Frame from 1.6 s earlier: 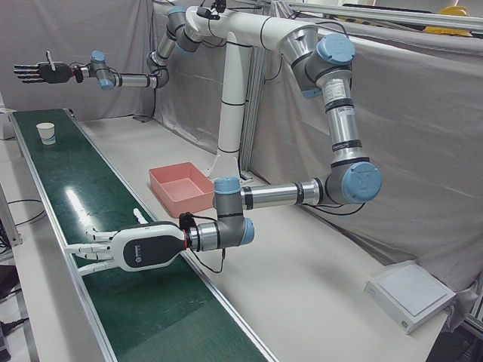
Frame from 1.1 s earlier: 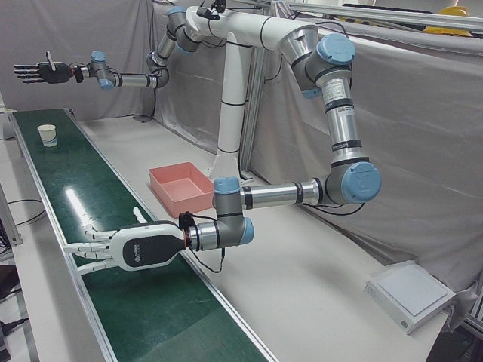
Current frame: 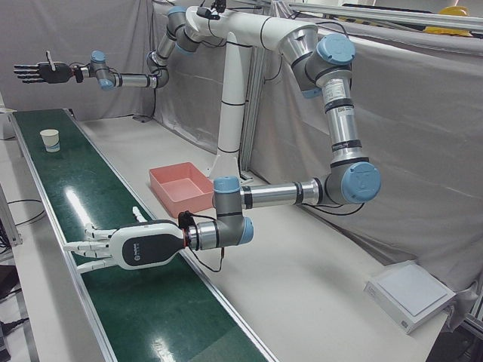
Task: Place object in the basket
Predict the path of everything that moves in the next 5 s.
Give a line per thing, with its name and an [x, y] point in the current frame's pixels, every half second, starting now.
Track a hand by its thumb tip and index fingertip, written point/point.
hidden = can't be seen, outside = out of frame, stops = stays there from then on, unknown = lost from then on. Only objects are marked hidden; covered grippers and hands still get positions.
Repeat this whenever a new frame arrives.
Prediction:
white paper cup: [51, 140] [52, 143] [53, 145] [55, 147] [56, 150] [58, 152] [59, 155] [61, 158] [62, 161] [64, 163] [66, 166]
right robot hand: [135, 208]/[89, 225] [135, 208]/[89, 224] [134, 208]/[88, 224] [133, 207]/[86, 223] [129, 204]/[82, 219] [124, 202]/[78, 216] [123, 201]/[77, 215] [122, 201]/[77, 215] [121, 203]/[77, 216] [121, 204]/[76, 218] [121, 206]/[75, 220]

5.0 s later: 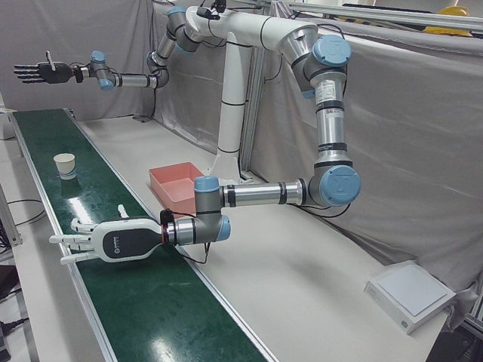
white paper cup: [66, 166] [67, 169] [69, 172] [71, 176] [73, 179] [75, 182] [77, 186] [79, 189] [81, 193] [84, 197] [86, 201]

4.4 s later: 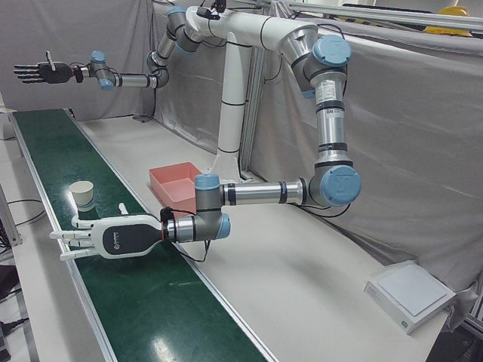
white paper cup: [83, 196] [86, 200] [88, 204] [91, 209] [93, 213] [96, 218] [98, 222] [101, 227] [104, 231] [107, 223] [111, 202]
right robot hand: [122, 204]/[76, 217] [122, 206]/[77, 219] [123, 207]/[78, 220] [123, 207]/[79, 221] [123, 207]/[79, 221] [123, 209]/[78, 223] [123, 211]/[78, 226] [122, 213]/[78, 228] [118, 219]/[83, 229] [118, 213]/[88, 218] [122, 193]/[93, 197]

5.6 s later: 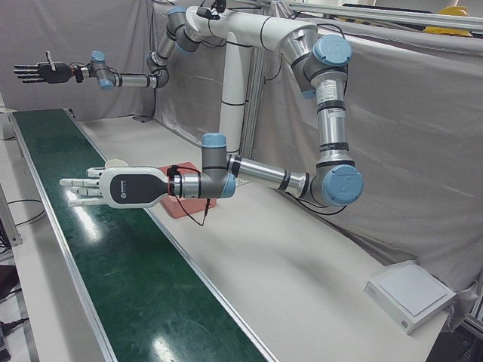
white paper cup: [117, 176] [134, 168] [151, 160] [168, 152] [174, 153] [180, 175] [184, 195] [182, 196] stops
right robot hand: [127, 168]/[99, 170] [143, 160]/[117, 162] [158, 153]/[136, 154] [174, 145]/[154, 146] [180, 146]/[159, 147] [182, 149]/[161, 151] [184, 150]/[161, 153] [186, 145]/[161, 150] [188, 140]/[160, 147] [189, 136]/[158, 145] [187, 136]/[152, 146]

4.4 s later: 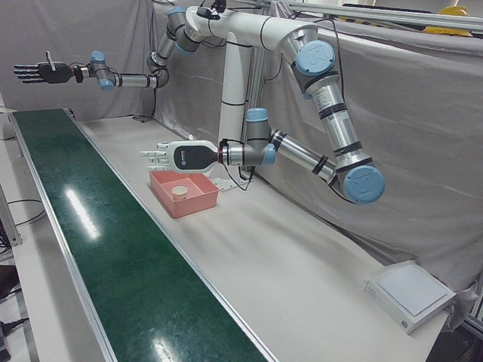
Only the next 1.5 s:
right robot hand: [189, 136]/[160, 145] [188, 136]/[153, 145] [183, 139]/[148, 150] [179, 143]/[143, 155]

